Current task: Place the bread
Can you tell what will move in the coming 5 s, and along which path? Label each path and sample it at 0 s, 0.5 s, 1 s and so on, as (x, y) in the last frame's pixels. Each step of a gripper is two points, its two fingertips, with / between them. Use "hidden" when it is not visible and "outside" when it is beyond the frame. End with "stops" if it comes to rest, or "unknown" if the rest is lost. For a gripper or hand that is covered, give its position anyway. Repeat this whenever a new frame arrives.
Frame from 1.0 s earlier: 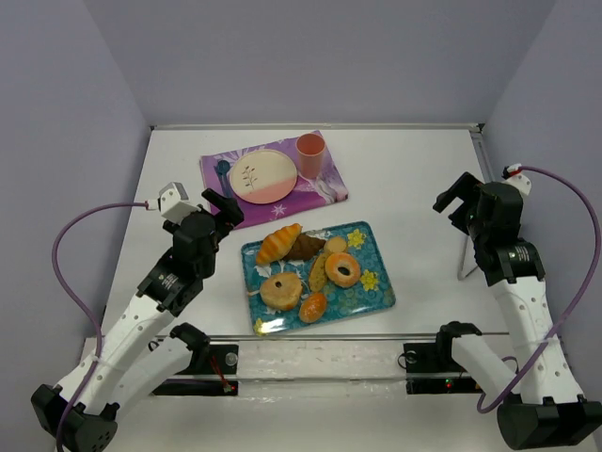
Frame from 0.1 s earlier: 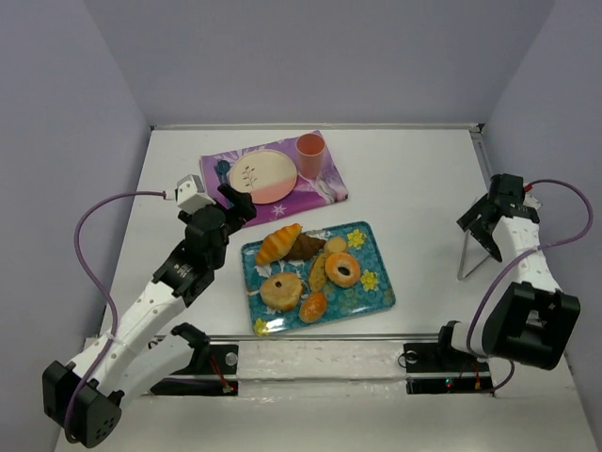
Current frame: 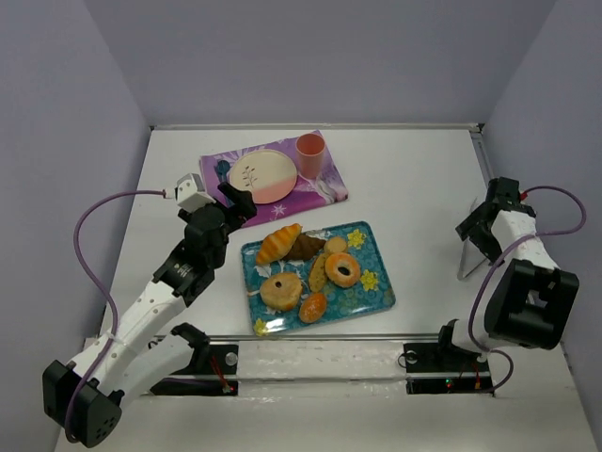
metal tongs: (479, 241) (479, 241) (478, 239) (467, 234) (447, 231) (442, 226) (430, 209) (410, 233) (390, 271) (384, 281) (381, 277)
robot's left gripper: (221, 207)/(248, 192) (214, 202)/(241, 185) (211, 202)/(237, 185) (210, 203)/(236, 186) (210, 203)/(236, 186) (210, 203)/(235, 186) (209, 201)/(234, 185) (208, 205)/(233, 190) (208, 214)/(233, 199) stops
robot's right gripper: (468, 241)/(492, 263) (464, 257)/(488, 277) (465, 247)/(488, 265) (455, 244)/(469, 253) (432, 241)/(443, 246) (436, 239)/(445, 243) (432, 216)/(439, 219) (403, 249)/(409, 249) (399, 285)/(409, 286) (395, 294)/(406, 295) (392, 287)/(398, 288)

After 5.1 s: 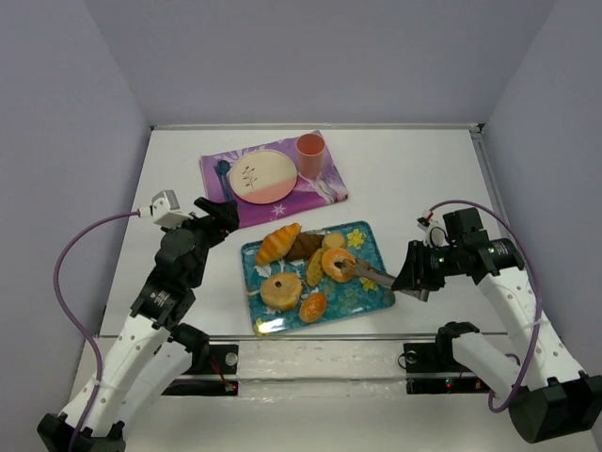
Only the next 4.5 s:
metal tongs: (381, 277) (384, 251) (342, 206) (308, 178) (305, 174) (315, 176) (359, 186) (420, 209) (426, 229) (427, 231)
small orange bagel: (339, 265) (335, 236) (291, 194) (268, 173) (269, 170) stops
robot's right gripper: (391, 287)/(399, 288) (398, 264)/(405, 265) (349, 219)/(355, 219) (314, 187)/(320, 187) (310, 183)/(319, 183) (313, 181)/(322, 182) (364, 199)/(371, 199) (418, 218)/(428, 221) (415, 236)/(444, 244) (442, 202)/(474, 219)

